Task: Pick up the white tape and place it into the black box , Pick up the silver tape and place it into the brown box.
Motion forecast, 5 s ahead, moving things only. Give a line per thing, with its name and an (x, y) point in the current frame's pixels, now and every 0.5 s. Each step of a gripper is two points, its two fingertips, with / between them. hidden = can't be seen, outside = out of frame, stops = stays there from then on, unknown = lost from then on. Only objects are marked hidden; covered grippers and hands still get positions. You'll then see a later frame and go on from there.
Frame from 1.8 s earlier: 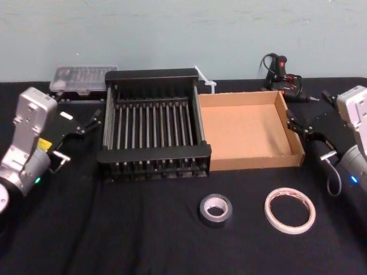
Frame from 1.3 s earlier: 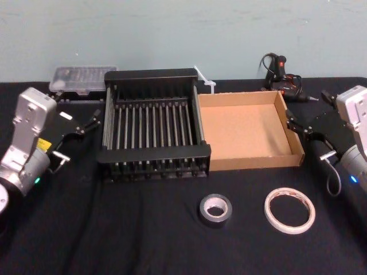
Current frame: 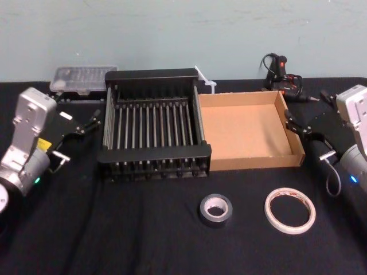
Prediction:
robot's right gripper: (290, 111)/(323, 94) (286, 119)/(319, 103) (290, 132)/(322, 116) (293, 157)/(323, 141) (294, 176)/(322, 157) (294, 174)/(322, 156) (297, 178)/(325, 160) (299, 191)/(327, 172) (297, 198)/(324, 180) (294, 203)/(320, 186) (294, 206)/(321, 189)

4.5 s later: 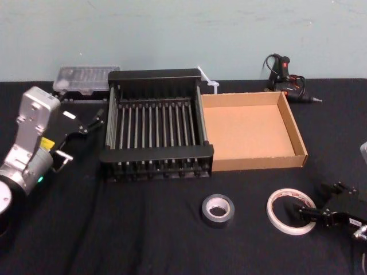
white tape roll: (291, 211) (291, 211) (291, 211) (291, 211) (291, 210) (292, 210) (293, 215) (294, 211) (299, 198) (299, 189) (283, 174)
robot's right gripper: (294, 203)/(320, 186) (294, 206)/(321, 189) (293, 208)/(319, 191) (293, 210)/(319, 193) (295, 208)/(317, 193) (302, 204)/(312, 197) (307, 202)/(310, 200) (306, 198)/(309, 196) (311, 182)/(314, 180) (313, 177)/(317, 175) (296, 159)/(300, 157)

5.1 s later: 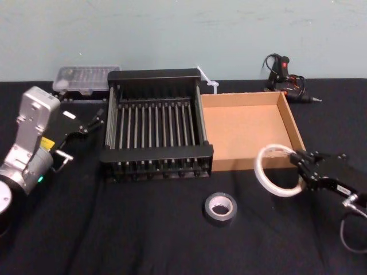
white tape roll: (280, 171) (256, 151) (237, 137) (211, 125) (192, 117) (179, 110) (166, 103) (164, 113) (165, 128) (166, 134) (166, 134)
robot's right gripper: (292, 156)/(296, 154) (269, 136)/(272, 134) (249, 123)/(253, 121) (224, 111)/(228, 109) (198, 101)/(201, 99) (182, 91)/(185, 89) (177, 88)/(180, 86) (173, 90)/(182, 84) (167, 94)/(188, 80) (164, 96)/(191, 79) (163, 98)/(190, 82)

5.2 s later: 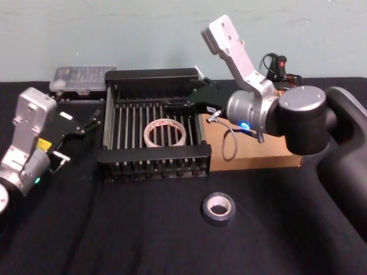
robot's right gripper: (167, 102)/(194, 84) (176, 116)/(205, 97) (192, 132)/(222, 113) (215, 152)/(245, 132) (219, 179)/(249, 158) (221, 195)/(249, 176) (221, 201)/(249, 182) (222, 203)/(249, 186) (220, 201)/(247, 184) (217, 201)/(244, 185) (219, 200)/(242, 185)

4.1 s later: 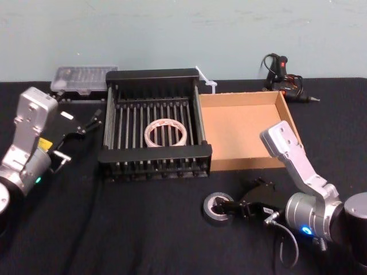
silver tape roll: (220, 209) (221, 207) (221, 205) (223, 203) (224, 201) (224, 199) (222, 188) (226, 174) (233, 157) (240, 146) (248, 134)
robot's right gripper: (219, 200)/(246, 183) (217, 201)/(244, 184) (220, 199)/(241, 186) (227, 195)/(236, 189) (229, 194)/(235, 190) (229, 193)/(234, 190) (227, 181)/(233, 178) (229, 167)/(235, 163) (238, 149)/(245, 146) (250, 139)/(257, 137) (255, 129)/(261, 128)

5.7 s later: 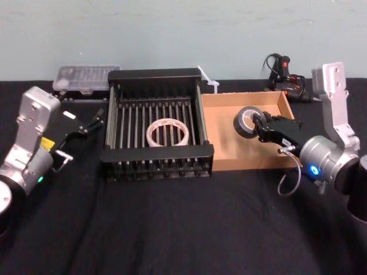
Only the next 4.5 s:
silver tape roll: (249, 122) (249, 117) (241, 119) (242, 119) (249, 122) (254, 125) stops
robot's right gripper: (256, 117)/(262, 116) (255, 113)/(261, 112) (248, 114)/(254, 113) (247, 114)/(257, 112) (240, 114)/(263, 111) (238, 115)/(266, 111) (237, 117)/(266, 112) (239, 115)/(269, 109) (241, 115)/(274, 106) (245, 120)/(279, 109)

